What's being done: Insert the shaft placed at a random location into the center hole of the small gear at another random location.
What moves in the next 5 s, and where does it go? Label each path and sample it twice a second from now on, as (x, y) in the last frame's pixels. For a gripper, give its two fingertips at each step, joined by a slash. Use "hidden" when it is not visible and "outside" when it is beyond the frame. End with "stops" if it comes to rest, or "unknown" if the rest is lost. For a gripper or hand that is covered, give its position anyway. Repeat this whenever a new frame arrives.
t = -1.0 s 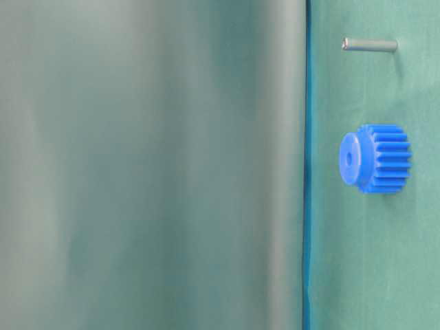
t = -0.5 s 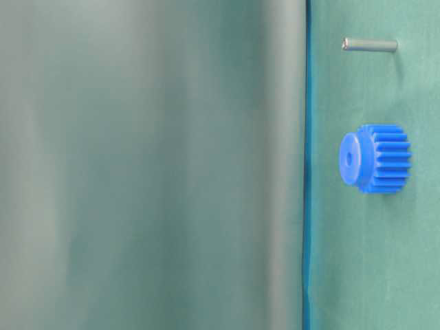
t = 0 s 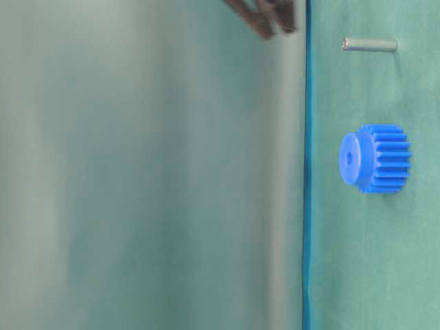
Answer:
metal shaft: (370, 45) (370, 45) (367, 45) (337, 44) (294, 53) (288, 110) (288, 156) (310, 158) (315, 158) (309, 157) (295, 158)
black robot gripper: (290, 31)/(268, 36) (330, 45)/(314, 47) (352, 53)/(344, 54) (319, 53)/(311, 53) (275, 62)/(269, 63) (271, 118)/(266, 120) (273, 166)/(268, 167) (295, 169)/(290, 169) (299, 169)/(294, 169) (291, 166)/(287, 167) (277, 168)/(271, 168)

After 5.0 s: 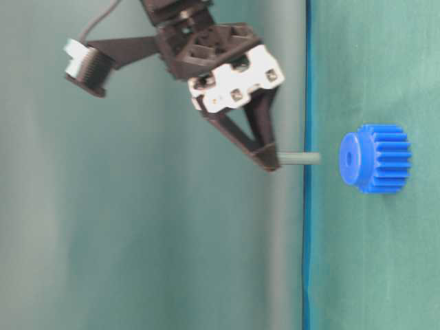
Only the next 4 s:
metal shaft: (294, 158) (338, 159) (357, 159) (366, 157) stops
black robot gripper: (275, 168)/(269, 168) (321, 170)/(316, 170) (340, 169)/(335, 169) (347, 168)/(342, 168) (350, 170)/(332, 165) (317, 182)/(296, 171) (261, 159)/(243, 150) (250, 64)/(233, 68) (247, 28)/(230, 36)

